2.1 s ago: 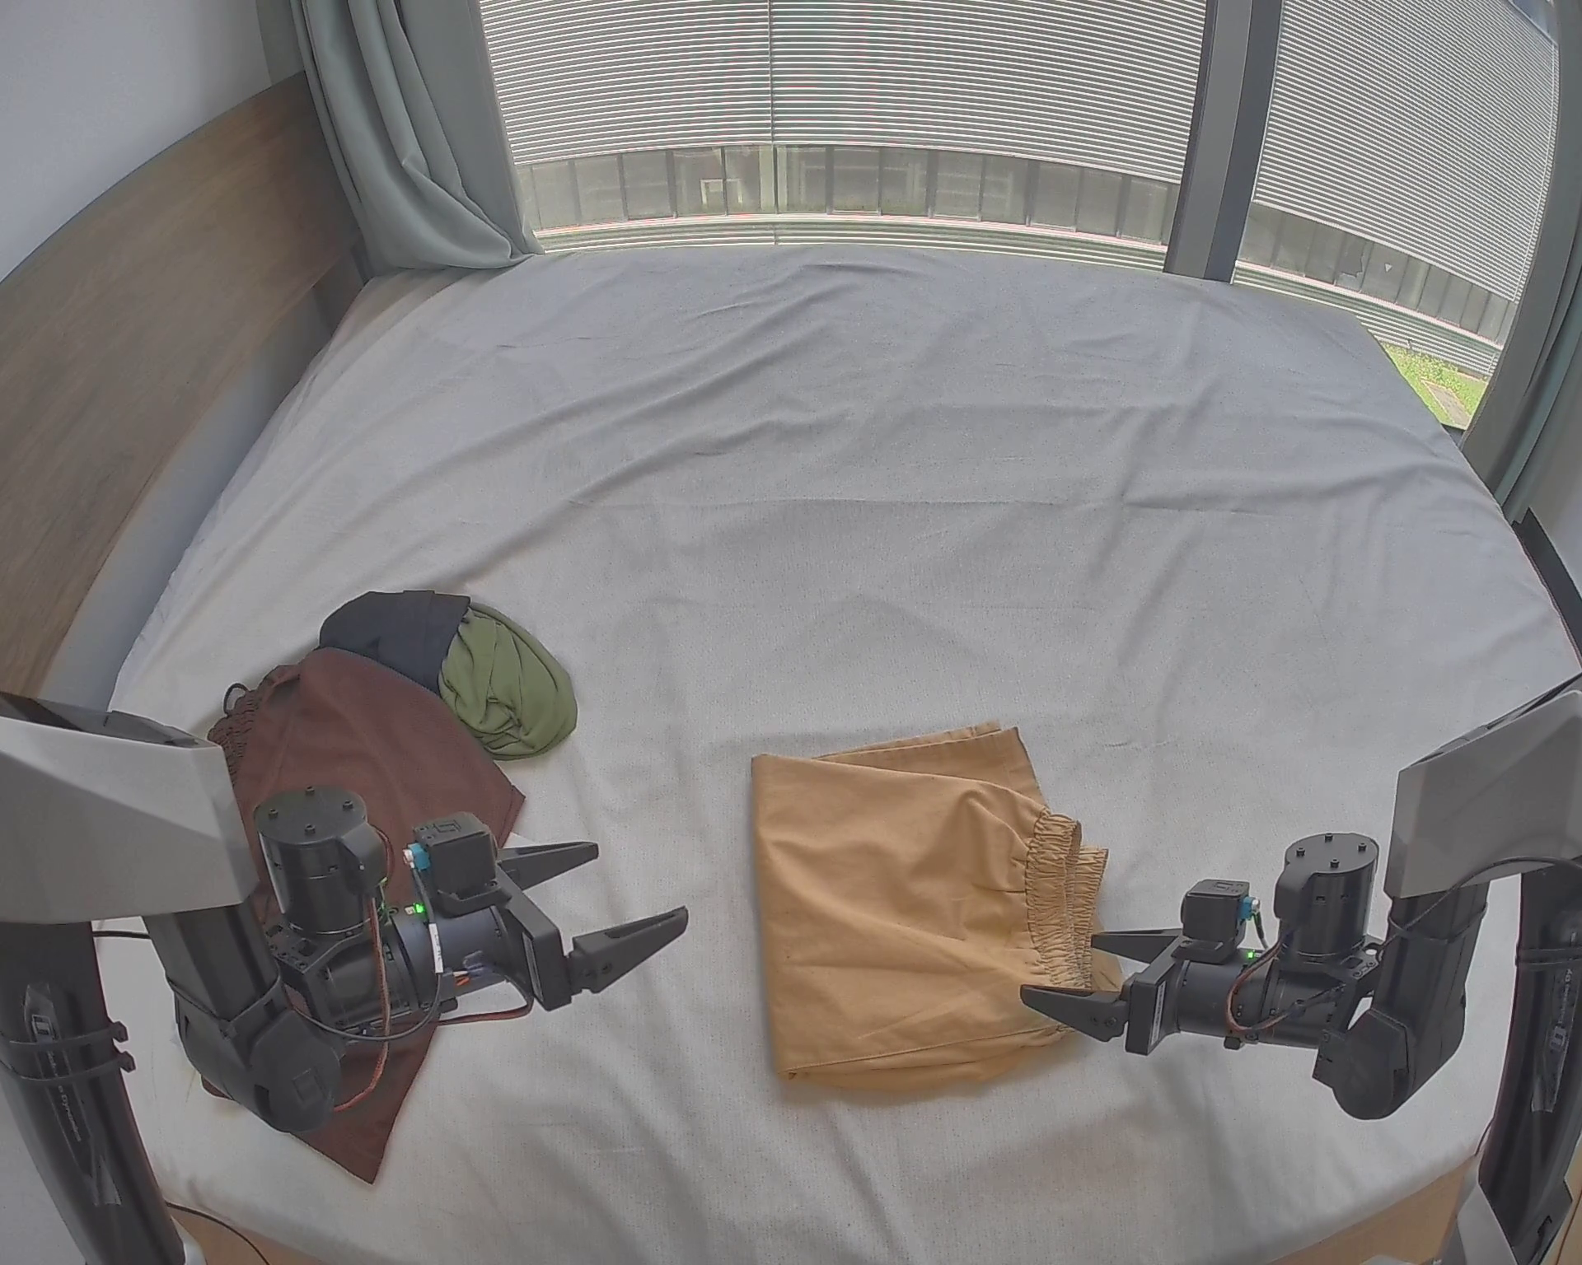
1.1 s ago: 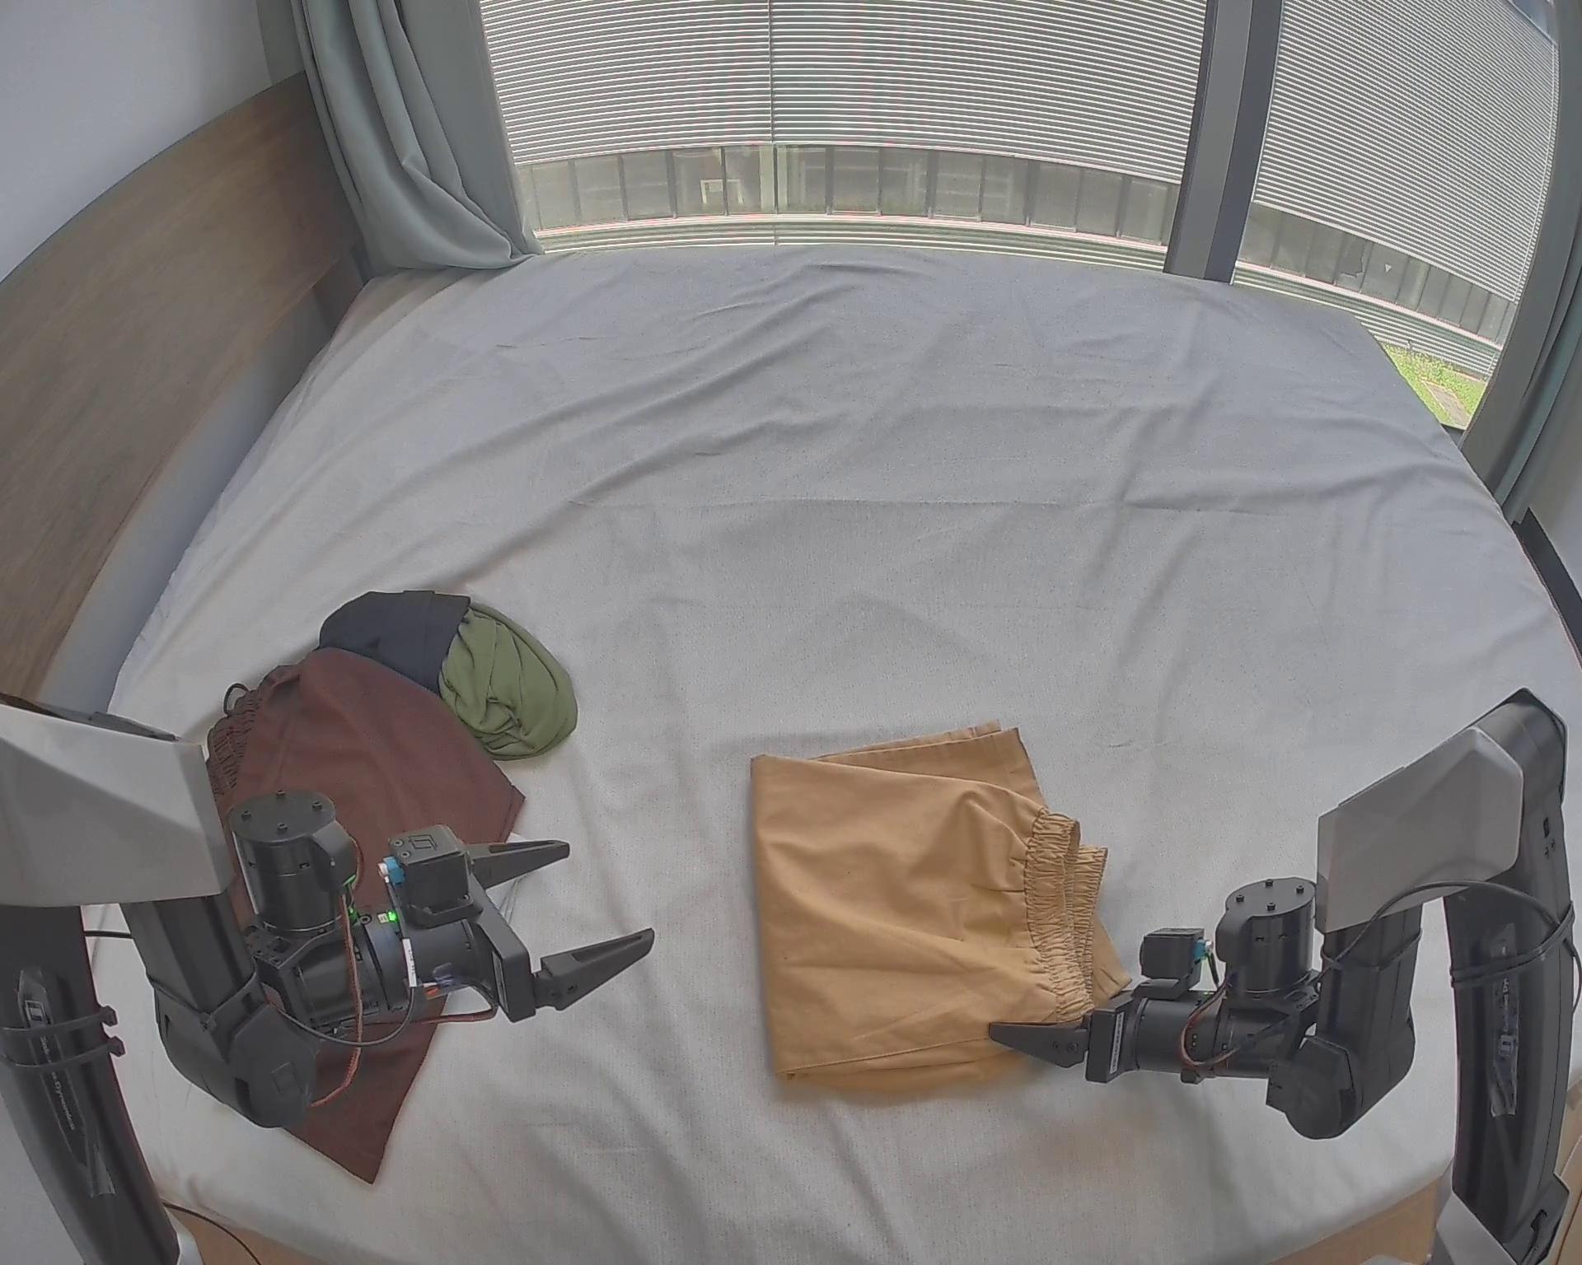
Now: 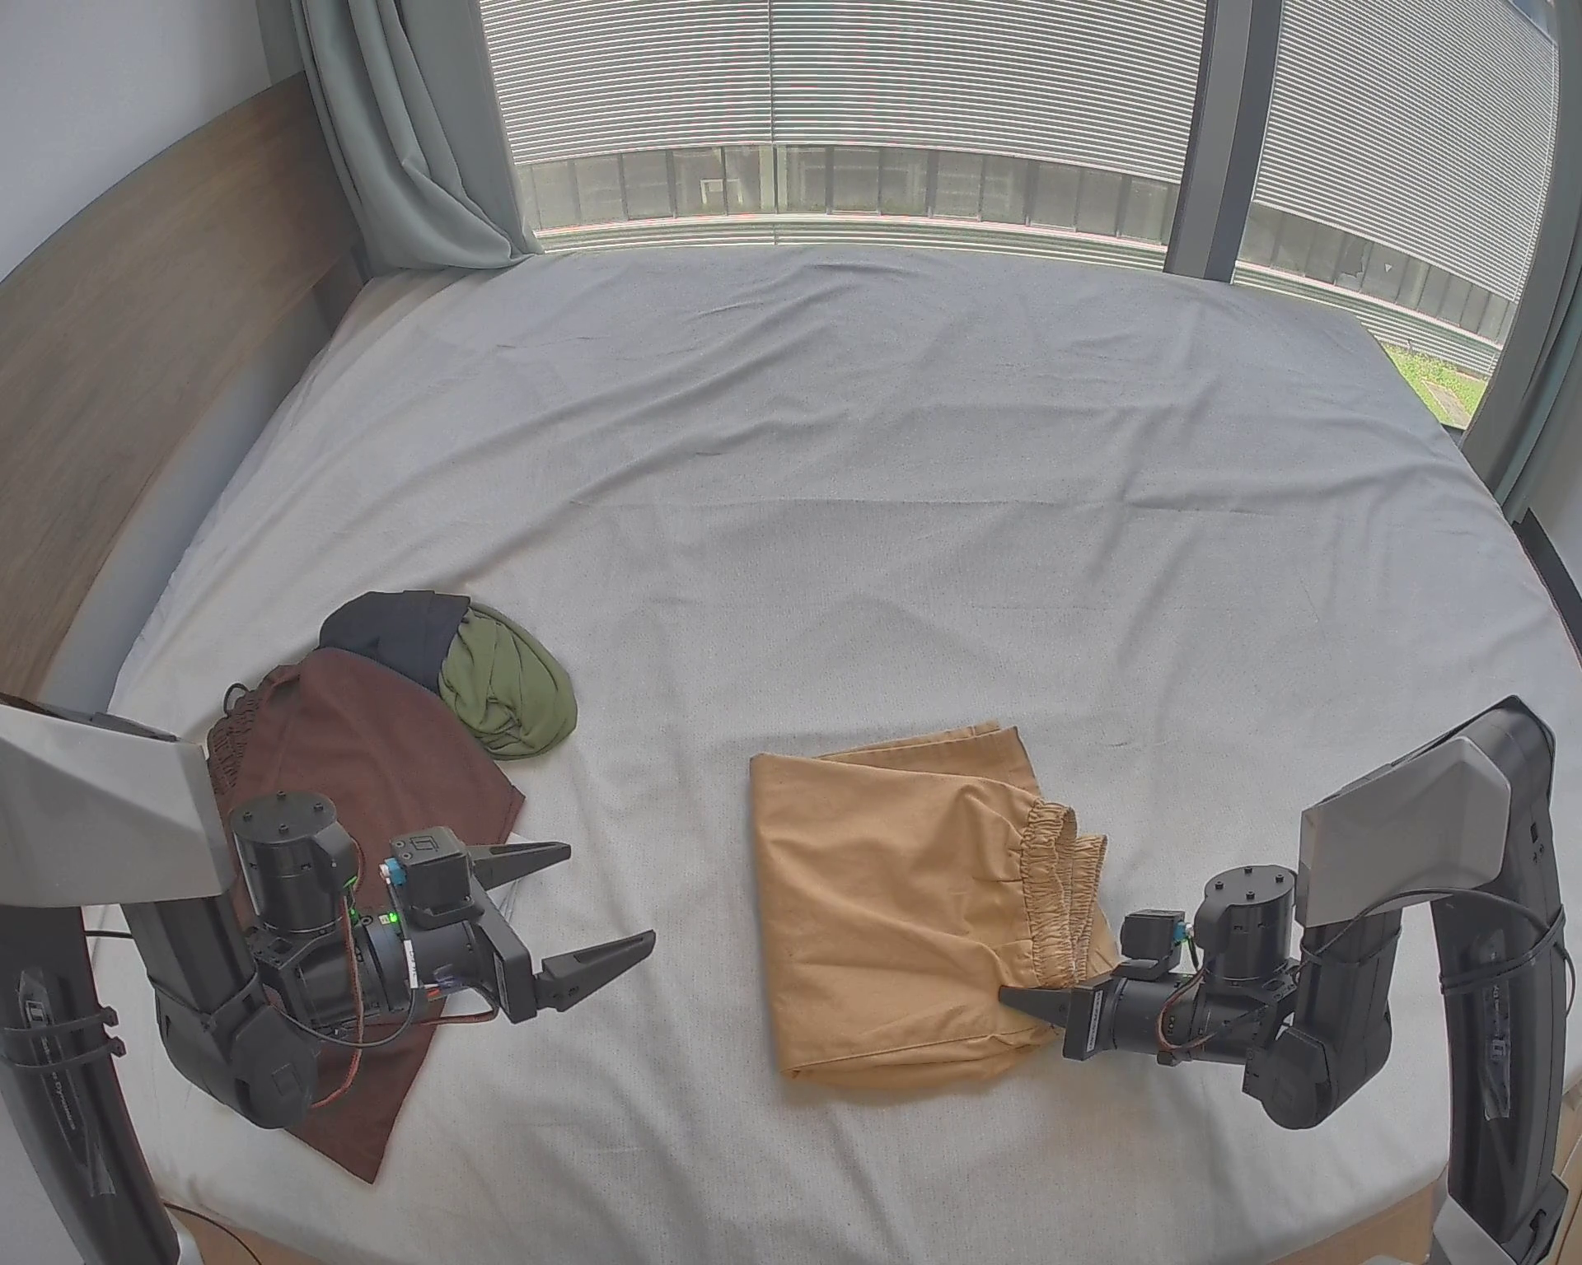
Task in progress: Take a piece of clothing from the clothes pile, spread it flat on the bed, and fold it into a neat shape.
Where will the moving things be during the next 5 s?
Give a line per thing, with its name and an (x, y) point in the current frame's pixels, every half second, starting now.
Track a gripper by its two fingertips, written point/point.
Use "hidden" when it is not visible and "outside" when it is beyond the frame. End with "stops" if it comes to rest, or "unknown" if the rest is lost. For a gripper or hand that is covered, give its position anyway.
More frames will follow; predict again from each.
folded tan shorts: (920, 907) (916, 898) (912, 889) (912, 879) (915, 866) (905, 841) (894, 789) (882, 709) (865, 637) (846, 586) (837, 570)
robot's right gripper: (1005, 988)/(1019, 983) (996, 974)/(1008, 970) (993, 917)/(1004, 913) (990, 883)/(1001, 879) (988, 855)/(999, 852) (972, 814)/(982, 811) (959, 754)/(969, 751) (949, 644)/(957, 644) (925, 579)/(931, 582) (905, 521)/(913, 525) (889, 512)/(896, 517)

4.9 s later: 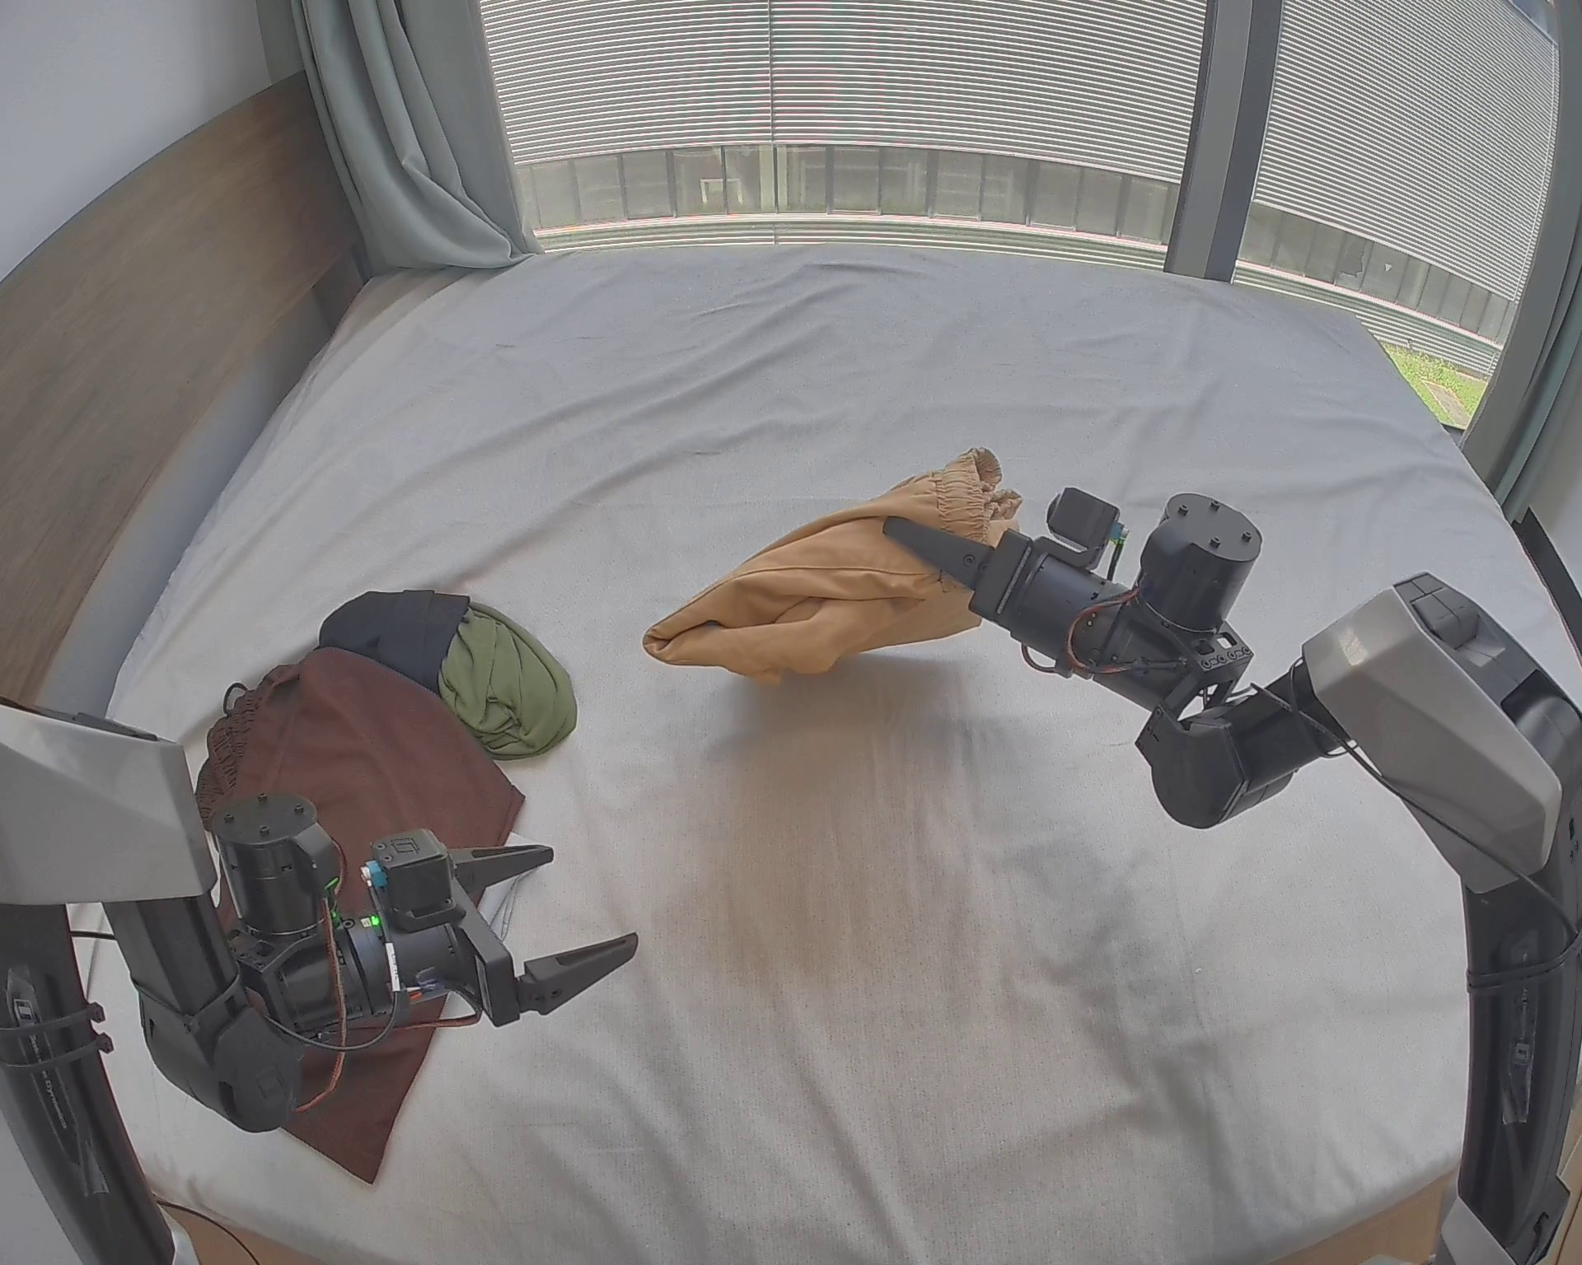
folded tan shorts: (838, 576) (835, 547) (832, 519) (826, 547) (816, 660) (825, 680) (834, 700) stops
robot's right gripper: (891, 520)/(898, 525) (878, 495)/(886, 499) (872, 475)/(879, 481) (872, 494)/(879, 499) (878, 630)/(887, 634) (891, 703)/(900, 707) (898, 754)/(907, 758) (880, 754)/(926, 769) (904, 812)/(963, 819) (955, 781)/(1014, 777) (933, 638)/(989, 646)

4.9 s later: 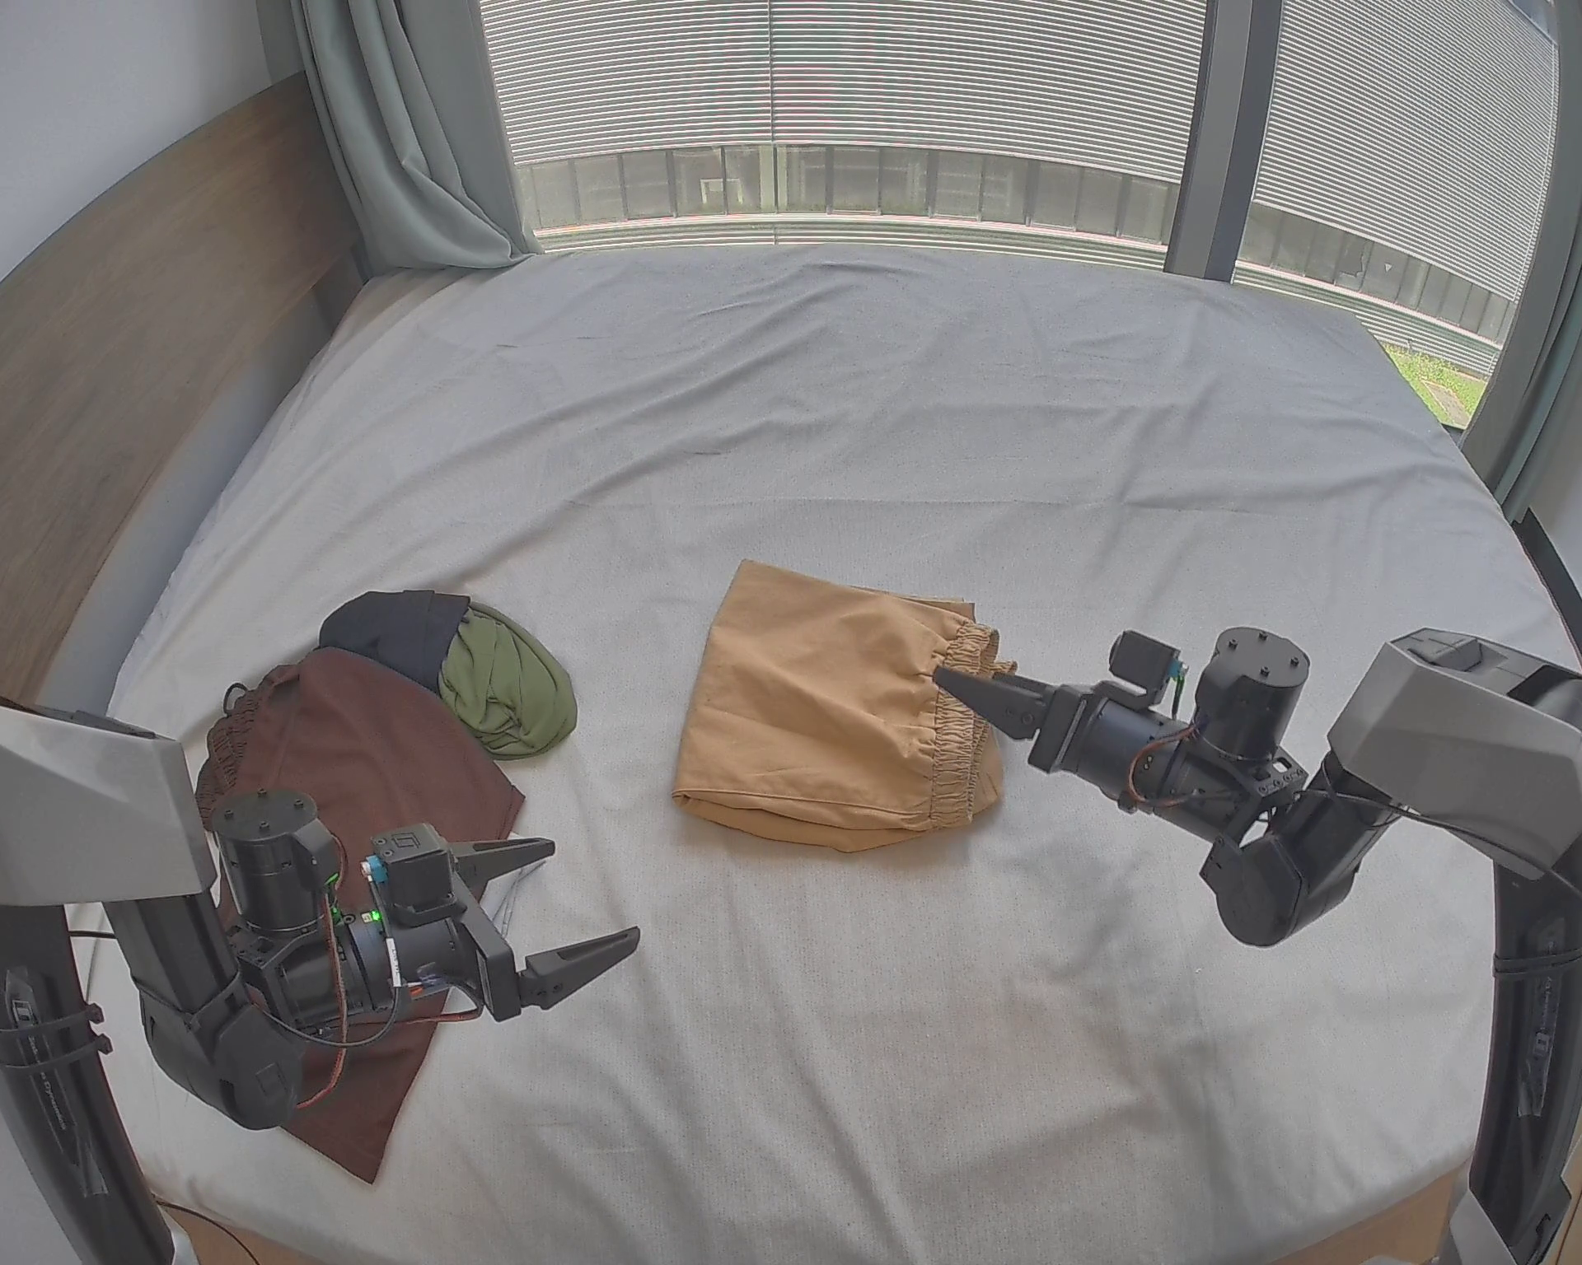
robot's left gripper: (554, 851)/(634, 937) (554, 853)/(634, 938) (556, 858)/(636, 943) (559, 871)/(638, 957) (563, 873)/(643, 968) (537, 894)/(620, 1012) (546, 904)/(625, 1067) (530, 901)/(609, 1096) (473, 957)/(551, 1182) (347, 1006)/(439, 1242) (278, 1047)/outside
robot's right gripper: (940, 669)/(997, 673) (900, 607)/(956, 621) (895, 681)/(950, 692) (904, 668)/(961, 682) (944, 671)/(1010, 681) (1009, 756)/(1092, 719) (1122, 788)/(1204, 735) (1267, 746)/(1344, 701) (1362, 732)/(1435, 681) (1487, 666)/(1550, 626) (1539, 776)/outside

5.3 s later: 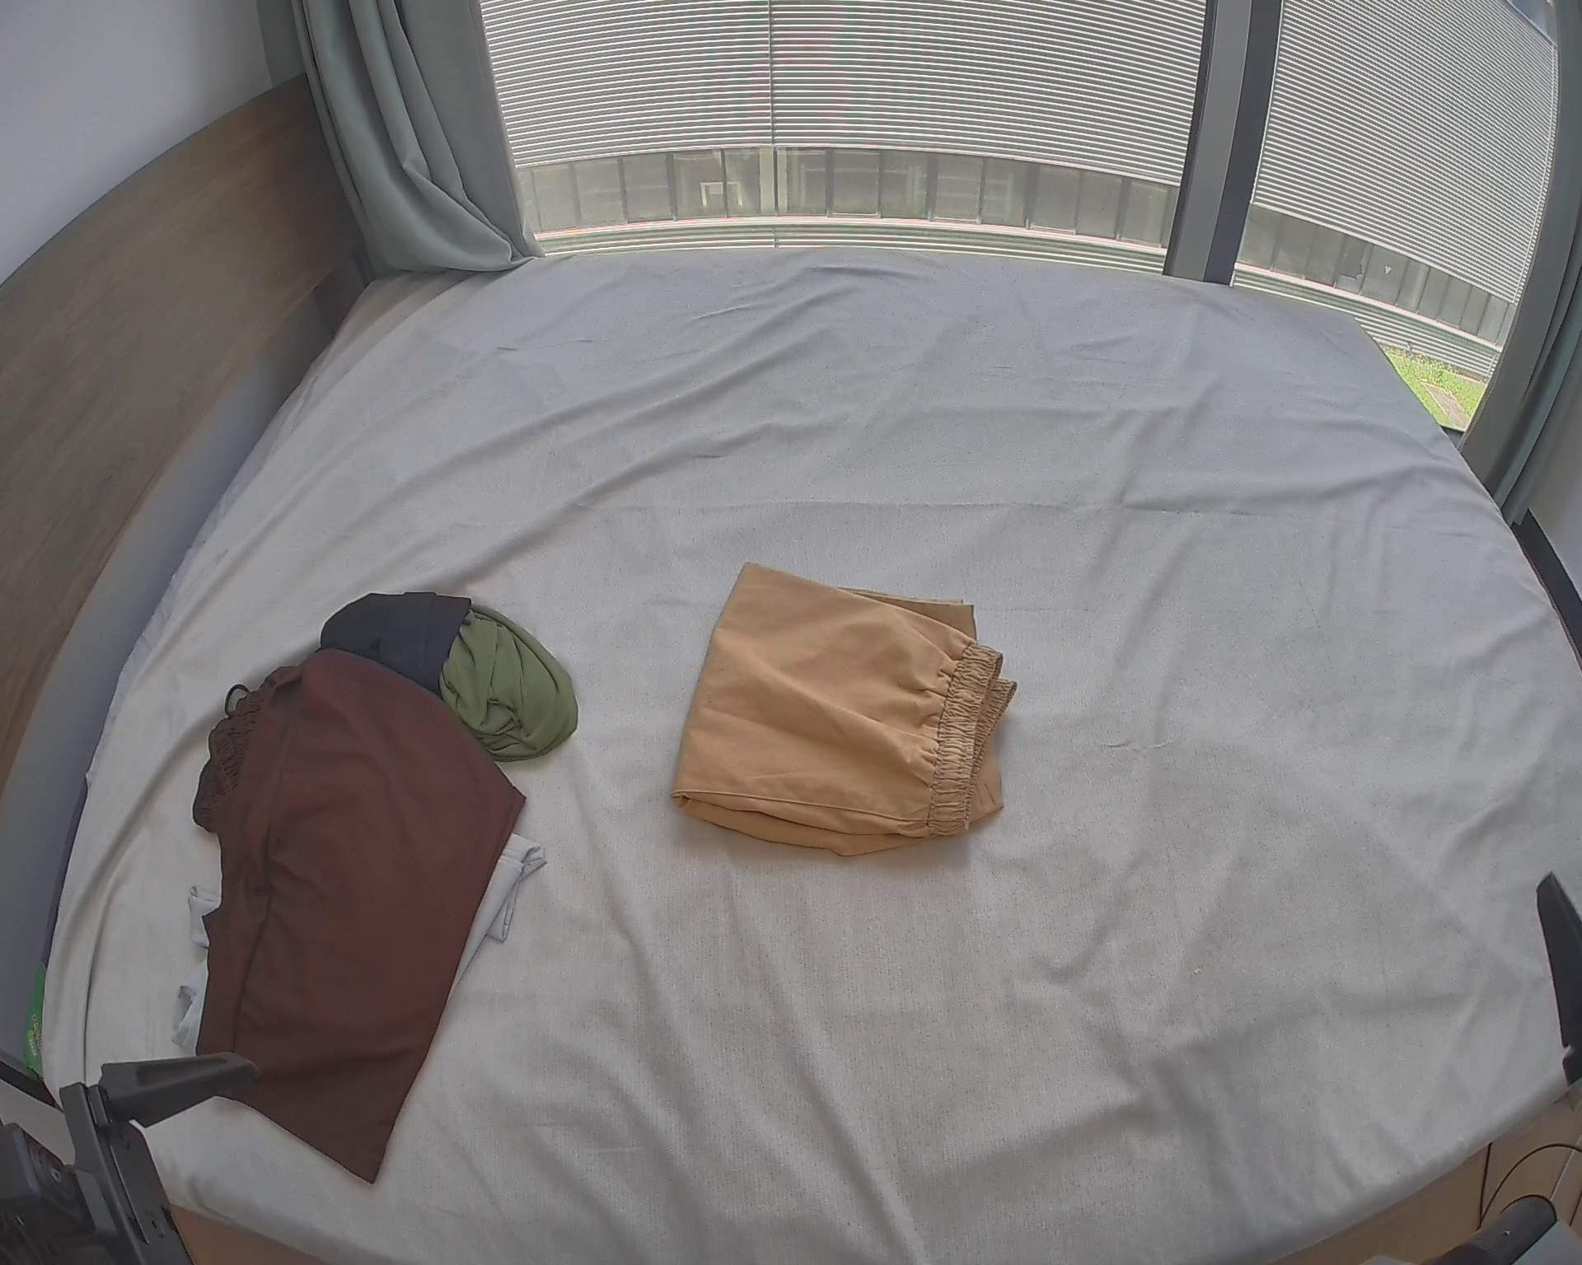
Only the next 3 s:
robot's left gripper: (250, 1068)/outside (175, 1083)/outside (118, 1065)/(251, 1196) (68, 1044)/(183, 1125) (72, 1060)/(185, 1124) stops
robot's right gripper: (1548, 879)/outside (1570, 976)/outside (1557, 985)/outside (1531, 1006)/outside (1495, 1045)/(1580, 981) (1495, 1055)/outside (1480, 1070)/(1565, 1006)

